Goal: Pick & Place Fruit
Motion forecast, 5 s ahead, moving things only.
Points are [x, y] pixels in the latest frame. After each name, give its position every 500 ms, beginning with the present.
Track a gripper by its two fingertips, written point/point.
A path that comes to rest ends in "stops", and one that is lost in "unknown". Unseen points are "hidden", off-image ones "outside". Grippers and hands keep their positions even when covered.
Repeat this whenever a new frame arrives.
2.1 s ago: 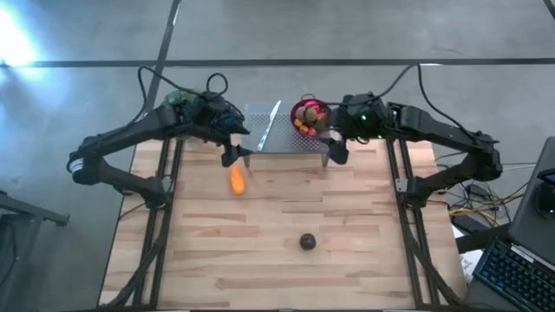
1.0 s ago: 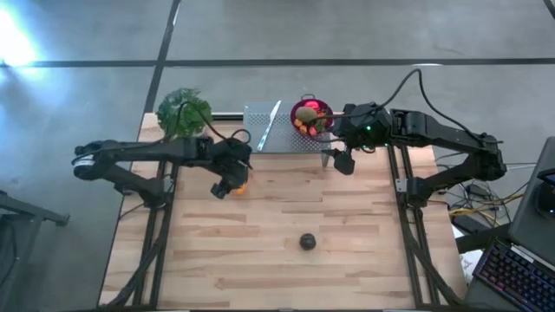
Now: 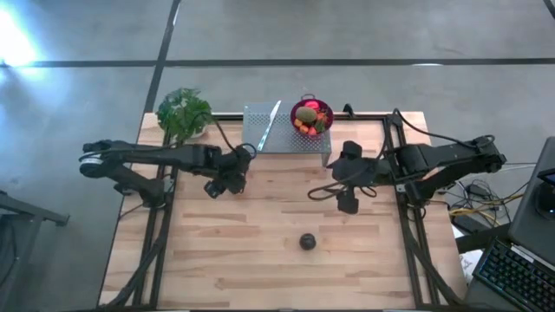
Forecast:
orange papaya: hidden hidden hidden hidden hidden [249, 204] [264, 198] [279, 183] [289, 169] [308, 168] [310, 169]
robot's left gripper: [245, 169]/[232, 183] [244, 174]/[228, 184] [247, 180]/[231, 189] [248, 182]/[233, 190] [245, 183]/[234, 189] [248, 194]/[239, 204] [272, 204]/[263, 217] [283, 171]/[280, 189] [292, 160]/[291, 179] [314, 159]/[311, 178] [315, 161]/[312, 180]
robot's right gripper: [325, 189]/[327, 169] [324, 188]/[326, 168] [325, 188]/[327, 170] [325, 189]/[327, 169] [325, 187]/[327, 170] [325, 187]/[327, 170] [330, 191]/[333, 174] [323, 192]/[325, 176] [310, 182]/[315, 159] stops

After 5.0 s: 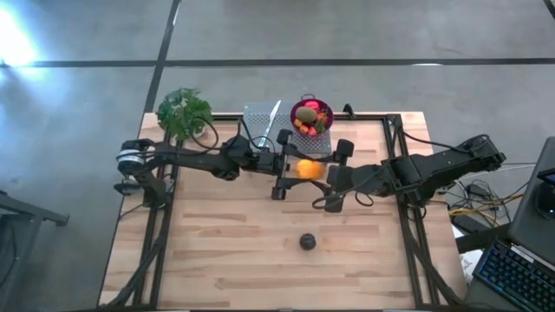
orange papaya: [310, 169] [310, 170] [309, 170] [313, 160] [320, 133] [327, 100] [323, 101] [321, 103] [322, 105] stops
robot's left gripper: [315, 161]/[312, 180] [315, 161]/[312, 180] [316, 159]/[313, 181] [309, 147]/[307, 176] [288, 145]/[285, 175] [288, 149]/[283, 178] stops
robot's right gripper: [309, 179]/[313, 161] [309, 178]/[312, 163] [309, 177]/[312, 162] [311, 176]/[314, 161] [319, 145]/[325, 132] [324, 115]/[331, 106] [320, 116]/[327, 107] [319, 118]/[326, 110] stops

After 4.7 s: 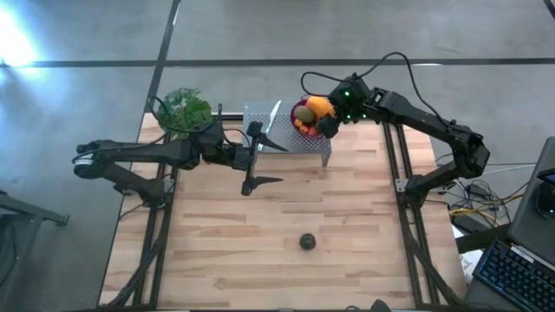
orange papaya: [321, 107] [320, 108] [320, 108] [319, 113] [318, 117] [315, 121] stops
robot's left gripper: [288, 151]/[283, 179] [288, 151]/[283, 179] [288, 151]/[283, 179] [288, 151]/[283, 180] [288, 152]/[283, 180] [288, 153]/[282, 181] [287, 158]/[281, 185] [287, 158]/[280, 185] [284, 159]/[277, 185] [273, 151]/[268, 179] [273, 152]/[268, 179]
robot's right gripper: [320, 120]/[328, 112] [319, 119]/[328, 110] [319, 119]/[329, 109] [321, 117]/[329, 107] [321, 114]/[329, 105] [317, 115]/[323, 104] [316, 162]/[316, 150] [320, 205]/[321, 184] [318, 231]/[317, 209] [314, 244]/[312, 226] [307, 249]/[305, 234]

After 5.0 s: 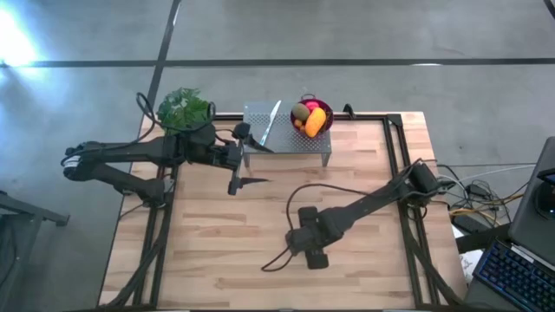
dark avocado: hidden hidden hidden hidden hidden hidden [323, 204] [328, 163] [326, 133] [321, 107] [317, 98]
robot's left gripper: [273, 152]/[268, 179] [272, 154]/[267, 181] [273, 153]/[268, 180] [273, 152]/[268, 179] [273, 152]/[268, 179] [273, 152]/[268, 179] [273, 153]/[268, 180] [276, 152]/[272, 179] [283, 139]/[282, 164] stops
robot's right gripper: [307, 249]/[305, 234] [307, 253]/[306, 238] [312, 253]/[311, 234] [314, 252]/[312, 234] [313, 249]/[312, 233] [317, 243]/[316, 228] [319, 221]/[319, 206] [325, 175]/[327, 160] [322, 131]/[325, 118] [316, 107]/[322, 95] [308, 103]/[314, 92]

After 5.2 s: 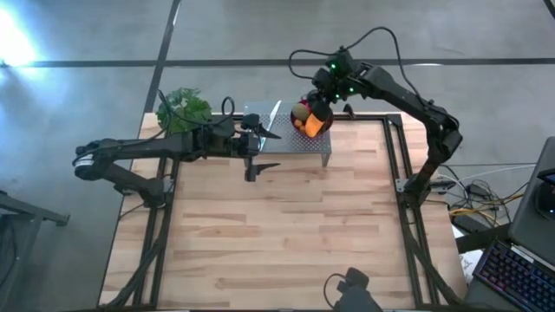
robot's left gripper: [281, 138]/[280, 163] [281, 138]/[280, 163] [281, 138]/[280, 163] [281, 138]/[280, 163] [281, 138]/[279, 163] [266, 137]/[265, 154] [236, 152]/[236, 152] [216, 158]/[216, 158] [207, 160]/[207, 160] [206, 163]/[206, 163] [213, 167]/[213, 168]
robot's right gripper: [308, 105]/[314, 95] [311, 110]/[316, 99] [312, 112]/[319, 101] [313, 113]/[319, 101] [311, 107]/[318, 92] [308, 112]/[310, 102] [319, 133]/[319, 132] [341, 144]/[341, 144] [344, 154]/[344, 154] [350, 168]/[350, 168] [355, 174]/[355, 174]

